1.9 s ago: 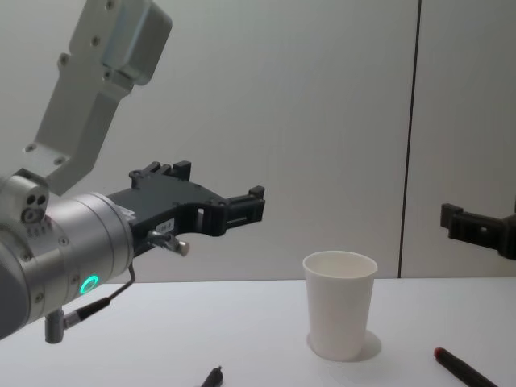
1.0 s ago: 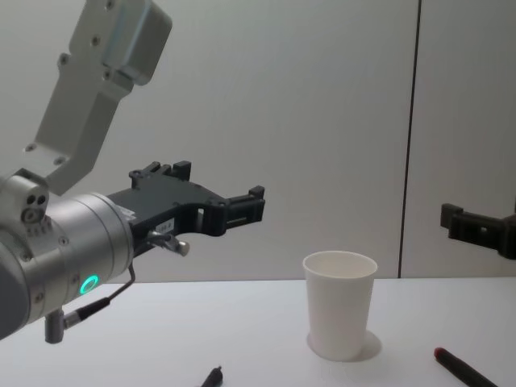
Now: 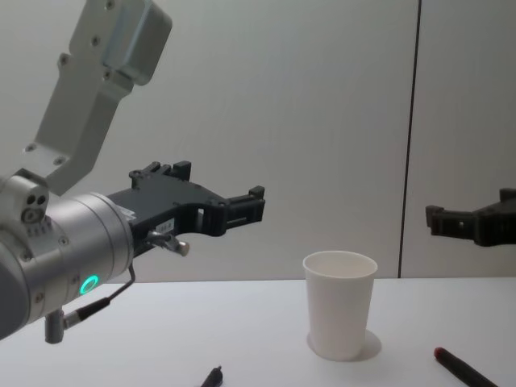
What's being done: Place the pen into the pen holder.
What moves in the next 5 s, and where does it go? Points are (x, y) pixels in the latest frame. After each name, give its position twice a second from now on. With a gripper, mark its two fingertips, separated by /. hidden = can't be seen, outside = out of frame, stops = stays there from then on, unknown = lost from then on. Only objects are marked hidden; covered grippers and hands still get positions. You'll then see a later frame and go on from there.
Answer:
black marker with red ends: (476, 380) (476, 380) (476, 380) (476, 380) (476, 380) (476, 380) (476, 380) (476, 380) (474, 382) (472, 362) (457, 314)
right gripper: (431, 214)/(505, 195) (441, 239)/(510, 216) (446, 277)/(510, 253) (438, 306)/(497, 281) (430, 335)/(484, 310) (429, 350)/(479, 324) (431, 355)/(478, 330) (433, 360)/(477, 335) (439, 363)/(454, 353) (434, 337)/(445, 330) (420, 285)/(432, 279)

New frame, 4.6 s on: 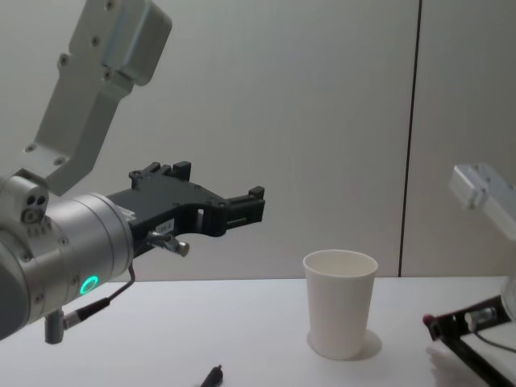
black marker with red ends: (472, 357) (453, 304) (434, 250) (406, 198) (372, 172) (354, 177) (343, 190) (338, 204) (334, 229) (329, 261) (325, 287)
right gripper: (432, 330)/(443, 324) (417, 274)/(429, 268) (401, 218)/(414, 212) (378, 162)/(393, 157) (349, 135)/(365, 129) (333, 140)/(348, 134) (324, 154)/(340, 148) (319, 167)/(335, 162) (314, 174)/(340, 168) (307, 179)/(350, 170) (304, 179)/(361, 168)

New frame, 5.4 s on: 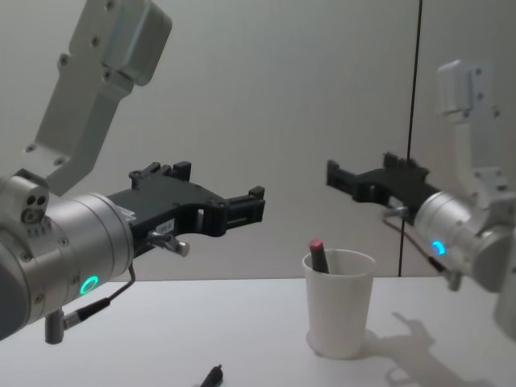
left gripper: (184, 167)/(258, 192) (184, 167)/(258, 192) (184, 167)/(258, 192) (184, 167)/(258, 192) (184, 169)/(258, 193) (182, 180)/(256, 206) (172, 228)/(246, 250) (155, 291)/(229, 310) (149, 345)/(223, 364) (152, 372)/(226, 381) (154, 385)/(228, 385)
right gripper: (331, 167)/(389, 159) (387, 160)/(448, 151) (436, 172)/(499, 159) (472, 198)/(514, 185) (488, 213)/(514, 201) (495, 221)/(514, 209) stops

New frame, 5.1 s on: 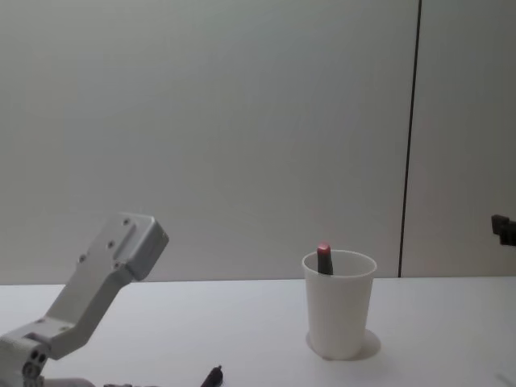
black retractable pen: (198, 385) (198, 385) (198, 385) (202, 385) (206, 385) (197, 383) (198, 319) (231, 250) (281, 211) (328, 187) (370, 192)
left gripper: (153, 385)/(227, 385) (149, 385)/(223, 385) (148, 385)/(221, 385) (162, 385)/(206, 385) (177, 385)/(190, 385) (167, 385)/(181, 385) (169, 333)/(183, 339) (199, 265)/(214, 273) (245, 230)/(260, 240) (289, 209)/(304, 221) (327, 215)/(341, 229)

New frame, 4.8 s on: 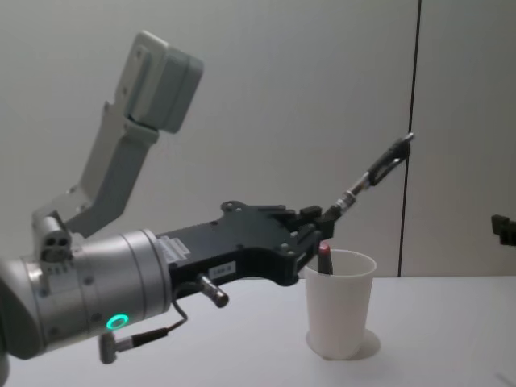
black retractable pen: (356, 190) (390, 195) (397, 196) (403, 198) stops
left gripper: (314, 213)/(329, 226) (346, 219)/(360, 233) (353, 220)/(367, 234) (359, 221)/(373, 235) stops
right gripper: (497, 223)/(514, 211) (497, 223)/(514, 211) (494, 219)/(514, 209) (492, 216)/(514, 209) (497, 215)/(514, 211) (501, 208)/(514, 211) (505, 201)/(514, 209) (505, 193)/(514, 207) (481, 184)/(508, 203) (451, 176)/(474, 200) (433, 168)/(460, 200)

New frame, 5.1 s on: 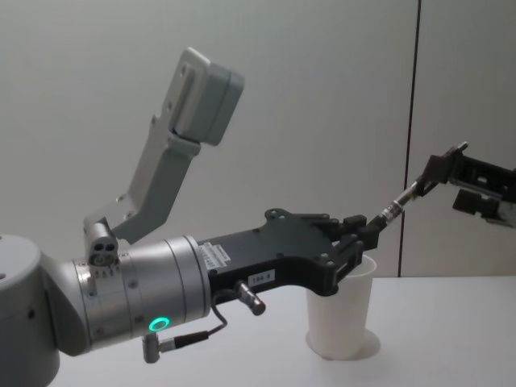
black retractable pen: (405, 198) (405, 198) (405, 198) (405, 198) (403, 193) (406, 186) (411, 179) (430, 157) (424, 126) (400, 134) (372, 163)
left gripper: (360, 221)/(374, 235) (360, 221)/(374, 235) (360, 221)/(374, 235) (360, 221)/(374, 235) (362, 219)/(375, 233) (356, 216)/(385, 239) (347, 213)/(397, 248) (341, 210)/(402, 254) stops
right gripper: (430, 167)/(458, 200) (420, 162)/(451, 202) (420, 161)/(449, 205) (427, 162)/(443, 193) (437, 155)/(441, 167) (444, 144)/(447, 154) (451, 134)/(454, 144) (463, 110)/(462, 119) (451, 80)/(448, 88) (420, 89)/(418, 96) (387, 118)/(386, 125)

